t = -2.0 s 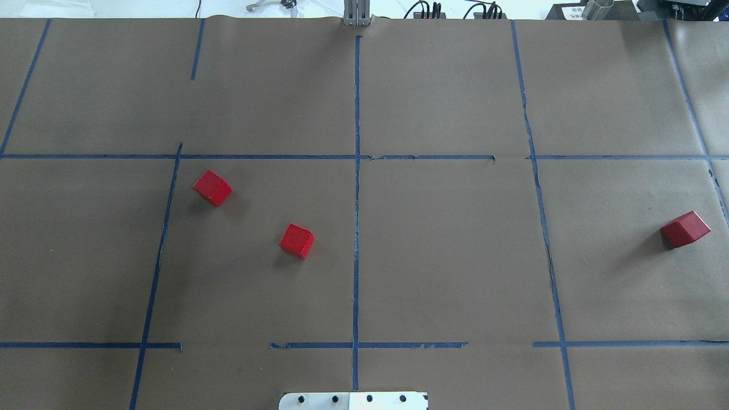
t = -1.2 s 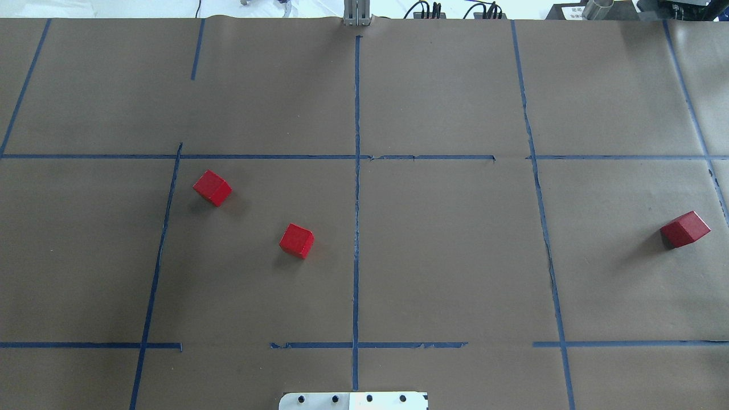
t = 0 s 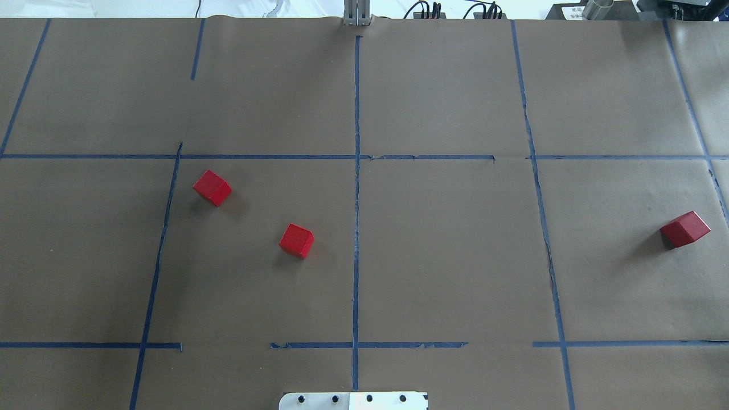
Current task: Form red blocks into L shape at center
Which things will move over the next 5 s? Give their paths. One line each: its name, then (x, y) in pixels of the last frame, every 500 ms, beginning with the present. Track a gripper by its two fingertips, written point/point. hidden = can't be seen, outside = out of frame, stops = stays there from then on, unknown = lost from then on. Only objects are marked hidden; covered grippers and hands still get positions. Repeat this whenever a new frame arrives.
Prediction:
red block: (685, 229) (685, 229) (685, 229) (685, 229) (680, 227) (674, 224) (667, 221) (547, 228) (427, 235) (374, 246) (362, 253)
robot's right gripper: outside (703, 227)/outside (689, 233)/(723, 215) (683, 240)/(716, 222) (672, 243)/(704, 224) (667, 236)/(687, 224) (638, 221)/(658, 211) (520, 217)/(544, 213) (414, 234)/(440, 235) (361, 244)/(387, 246) (348, 255)/(373, 256)

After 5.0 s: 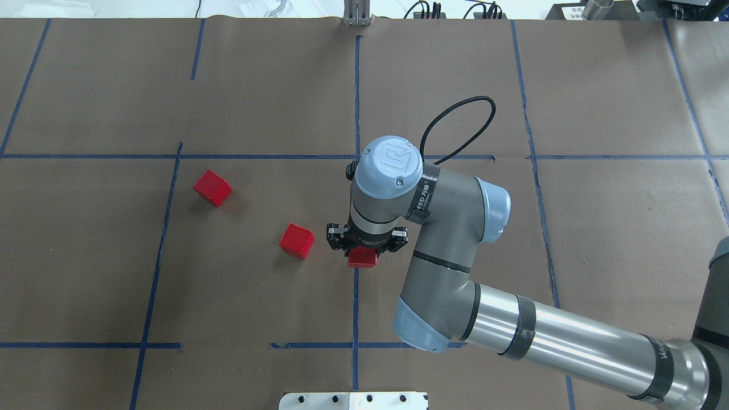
robot's left gripper: outside outside outside outside outside outside outside/(5, 182) (122, 192)/(154, 205) (242, 237)/(278, 251) (282, 229)/(320, 245) (281, 227)/(319, 247)
robot's right gripper: (348, 255)/(373, 256) (346, 261)/(371, 261) (346, 262)/(371, 262) (345, 262)/(371, 262) (336, 259)/(377, 259) (345, 230)/(390, 233) (409, 213)/(455, 221) (445, 211)/(491, 219) (456, 214)/(502, 223) stops

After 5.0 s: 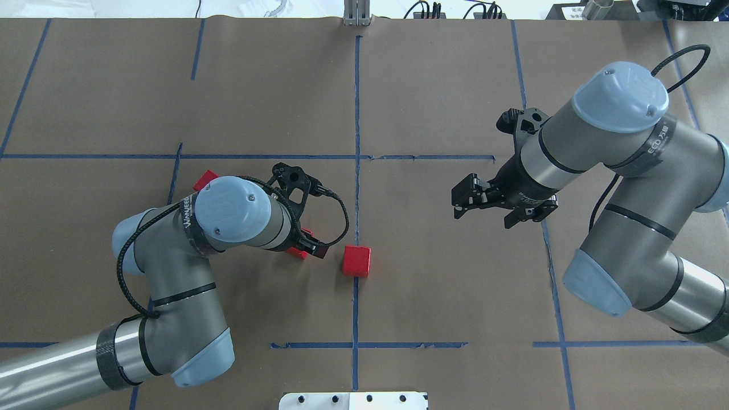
red block: (296, 240) (300, 243) (315, 233) (330, 224) (345, 220) (354, 232) stops
robot's left gripper: (281, 227)/(319, 247) (283, 233)/(318, 251) (294, 231)/(316, 243) (310, 216)/(334, 222) (334, 218)/(360, 217) (344, 231)/(370, 230) (345, 238)/(371, 237) stops
robot's right gripper: (457, 215)/(503, 224) (457, 216)/(503, 225) (457, 217)/(503, 226) (464, 218)/(510, 227) (488, 214)/(534, 224) (499, 214)/(544, 225) stops

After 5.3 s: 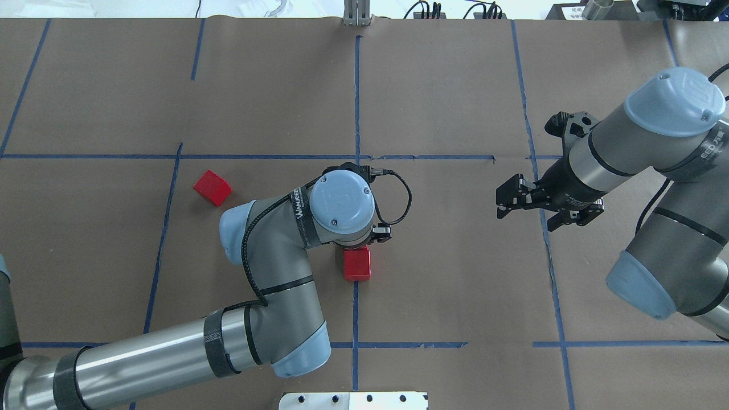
red block: (212, 188) (212, 188) (212, 188) (212, 188) (212, 188) (212, 188) (212, 188) (212, 188) (212, 190) (218, 189) (230, 186)
robot's left gripper: (345, 241)/(370, 240) (340, 240)/(377, 239) (325, 217)/(371, 217) (255, 165)/(299, 177) (203, 154)/(243, 169) (191, 166)/(229, 180) (193, 169)/(230, 184) (197, 174)/(232, 189) (201, 182)/(236, 198) (212, 186)/(233, 196) (224, 179)/(247, 185)

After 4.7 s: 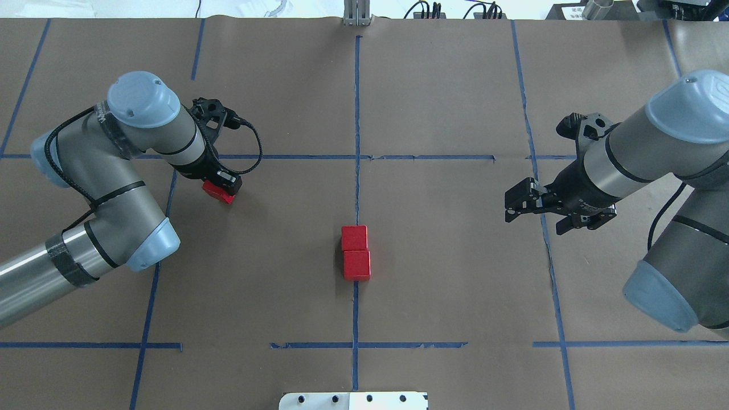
red block: (220, 189) (234, 184) (280, 205) (305, 234) (316, 239) (318, 238) (321, 240) (323, 240) stops
robot's left gripper: (215, 183)/(235, 193) (235, 183)/(259, 184) (276, 216)/(298, 204) (302, 250)/(317, 230) (314, 252)/(321, 228) (319, 251)/(321, 226) (322, 254)/(324, 229) (326, 254)/(326, 230) (329, 251)/(329, 226) stops

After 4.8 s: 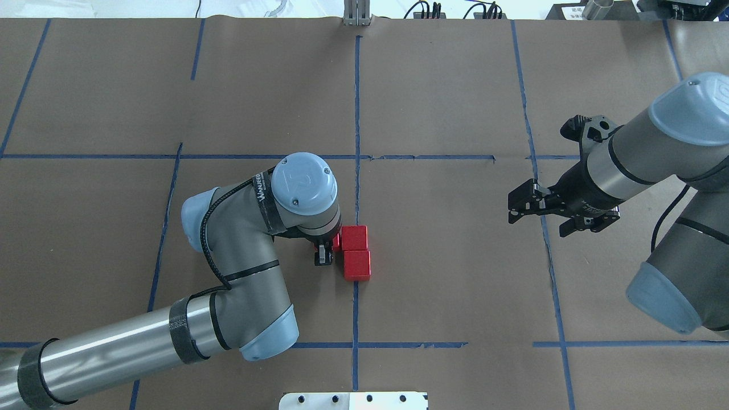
robot's left gripper: (330, 251)/(330, 227) (332, 251)/(332, 226) (332, 251)/(332, 227) (333, 253)/(333, 229) (334, 253)/(334, 229) (334, 258)/(334, 227) (338, 263)/(340, 220) (330, 249)/(342, 205) (267, 235)/(299, 195) (165, 198)/(213, 178) (71, 162)/(122, 154)
robot's right gripper: (511, 219)/(558, 231) (511, 220)/(558, 231) (512, 220)/(558, 232) (512, 220)/(558, 232) (512, 220)/(559, 232) (512, 220)/(558, 232) (511, 220)/(558, 232) (520, 206)/(567, 220) (563, 188)/(609, 201) (620, 187)/(668, 198) (683, 171)/outside

